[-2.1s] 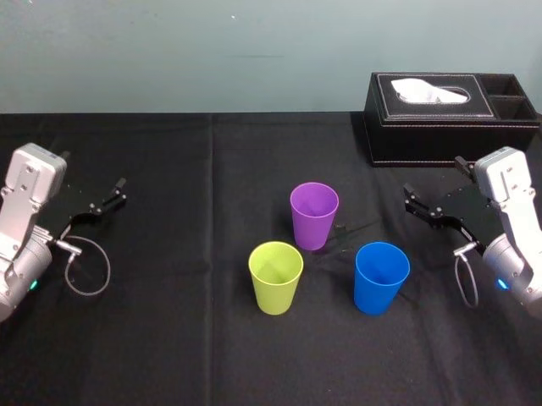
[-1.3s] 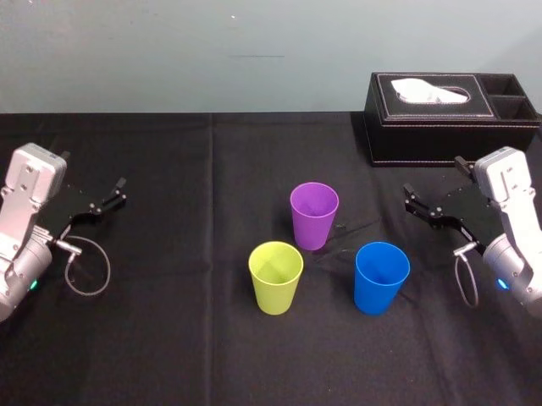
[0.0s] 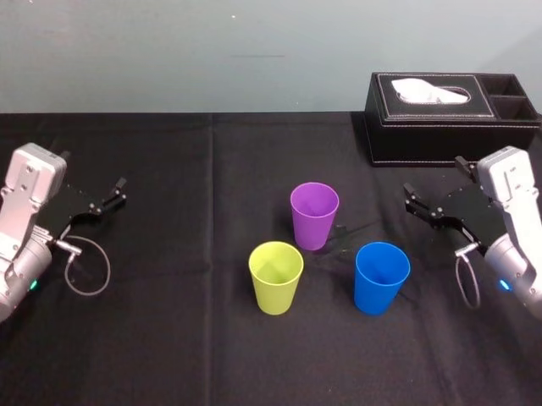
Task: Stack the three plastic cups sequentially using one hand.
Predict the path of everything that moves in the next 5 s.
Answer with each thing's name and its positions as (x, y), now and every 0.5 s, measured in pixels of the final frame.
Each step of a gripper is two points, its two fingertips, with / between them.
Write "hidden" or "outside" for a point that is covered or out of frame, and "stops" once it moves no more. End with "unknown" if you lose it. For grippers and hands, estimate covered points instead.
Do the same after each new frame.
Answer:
blue plastic cup: (380, 277) (380, 277) (380, 277) (380, 277) (380, 277) (380, 277) (380, 277) (380, 277) (380, 277) (379, 276) (375, 263)
robot's right gripper: (408, 186)/(455, 162) (426, 195)/(474, 171) (430, 239)/(470, 203) (422, 291)/(452, 246) (400, 307)/(429, 262) (386, 312)/(414, 268) (375, 306)/(404, 265) (363, 297)/(393, 256) (357, 290)/(387, 251) (360, 286)/(384, 255) (361, 285)/(383, 256)

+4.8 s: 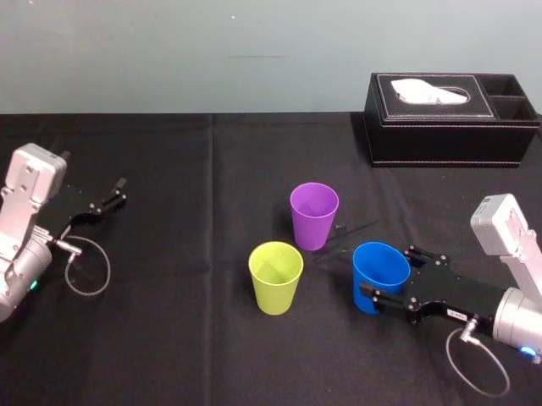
blue plastic cup: (379, 276) (369, 243) (359, 210) (350, 178) (332, 174) (321, 176) (320, 183) (316, 199) (314, 208) stops
robot's right gripper: (361, 285)/(383, 256) (359, 272)/(383, 243) (353, 224)/(380, 193) (328, 185)/(355, 156) (308, 179)/(334, 151) (300, 182)/(325, 155) (302, 192)/(327, 165) (301, 192)/(329, 163) (299, 196)/(333, 160) (311, 215)/(343, 174) (323, 270)/(351, 222)

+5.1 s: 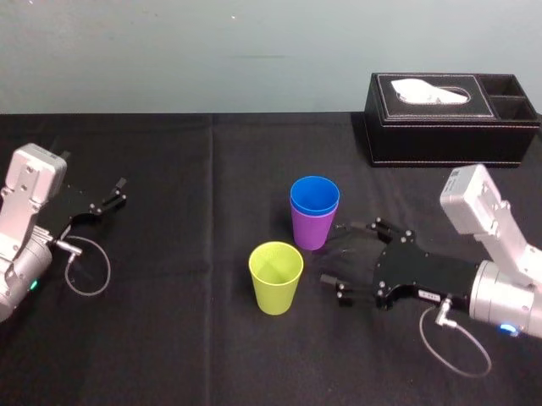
lime green plastic cup: (275, 277) (275, 277) (275, 277) (275, 277) (275, 277) (276, 275) (281, 264) (292, 240) (306, 210) (323, 165) (325, 158)
robot's right gripper: (321, 281)/(349, 233) (307, 305)/(332, 259) (290, 309)/(315, 263) (274, 301)/(298, 257) (259, 294)/(283, 251) (261, 290)/(282, 254) (263, 288)/(281, 256) (269, 276)/(288, 242) (291, 222)/(313, 187) (306, 174)/(332, 143) (307, 170)/(332, 143)

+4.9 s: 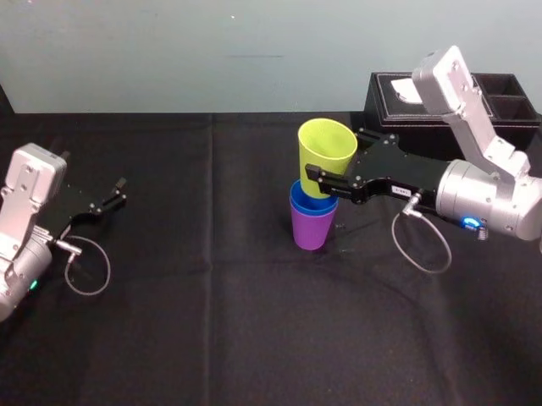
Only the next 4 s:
lime green plastic cup: (325, 156) (322, 165) (320, 170) (318, 178) (316, 194) (314, 203) stops
robot's right gripper: (307, 169)/(333, 141) (306, 177)/(330, 151) (303, 183)/(326, 158) (303, 184)/(327, 156) (300, 188)/(332, 152) (306, 174)/(341, 139) (366, 152)/(407, 122) (399, 177)/(440, 153) (400, 179)/(440, 155)

